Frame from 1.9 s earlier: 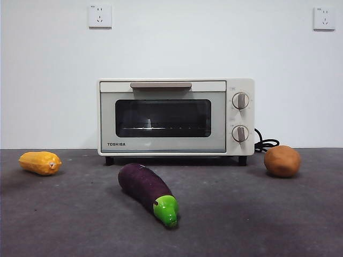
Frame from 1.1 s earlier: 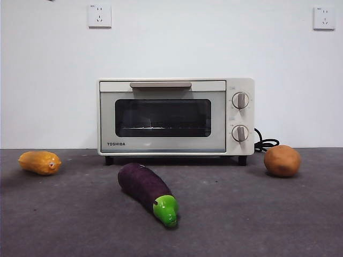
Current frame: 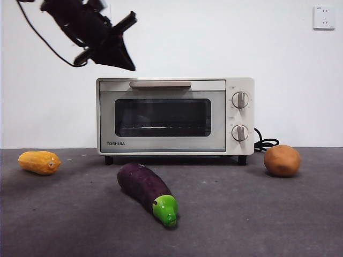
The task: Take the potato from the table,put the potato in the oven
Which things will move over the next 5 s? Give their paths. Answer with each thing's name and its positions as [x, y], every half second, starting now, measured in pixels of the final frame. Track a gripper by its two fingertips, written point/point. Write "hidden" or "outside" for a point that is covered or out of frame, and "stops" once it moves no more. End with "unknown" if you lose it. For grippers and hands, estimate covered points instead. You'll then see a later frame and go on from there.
oven door with glass window: [163, 117] [163, 117] [163, 117] [163, 117] [162, 117] [162, 119] [159, 148] [159, 154] stops
left gripper: [133, 71]/[135, 69] [146, 77]/[148, 75] [144, 82]/[146, 80] [143, 83]/[145, 81] [142, 86]/[144, 84] [139, 93]/[142, 91] [133, 147]/[136, 146] [136, 150]/[139, 150] [134, 62]/[137, 61] outside outside
right gripper: outside outside outside outside outside outside outside outside [322, 18]/[338, 30] [292, 86]/[315, 97] [264, 109]/[307, 127]

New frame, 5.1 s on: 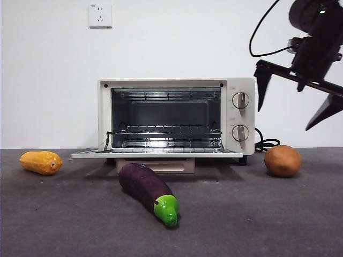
brown potato: [282, 161] [282, 161] [284, 161] [298, 163] [265, 42] [178, 63] [164, 107] [164, 115] [164, 117] stops
right gripper: [259, 111]/[306, 130] [261, 149]/[311, 157] [266, 158]/[303, 167] [278, 163]/[317, 167] [245, 35]/[286, 47] [160, 57]/[197, 68] [148, 102]/[180, 111] [149, 112]/[179, 119] [149, 113]/[182, 120] [148, 114]/[190, 121] [148, 113]/[194, 118]

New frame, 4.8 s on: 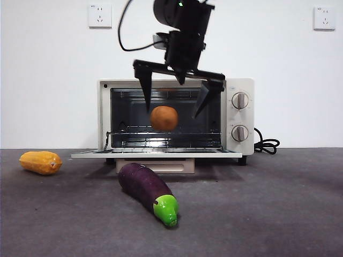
brown potato: [163, 119] [163, 119] [163, 119] [163, 119] [163, 119] [163, 119] [164, 115] [165, 112] [165, 112] [165, 114] [165, 116]
oven door with glass window: [159, 154] [159, 154] [159, 154] [159, 154] [159, 154] [159, 154] [159, 143] [161, 128] [162, 119] stops
left gripper: outside outside [73, 59]/[76, 57] [66, 116]/[68, 115] [64, 176]/[66, 175] [76, 170]/[78, 168] [80, 151]/[82, 149] [89, 124]/[91, 122] [99, 94]/[101, 92] [104, 81]/[105, 80] [102, 68]/[103, 66]

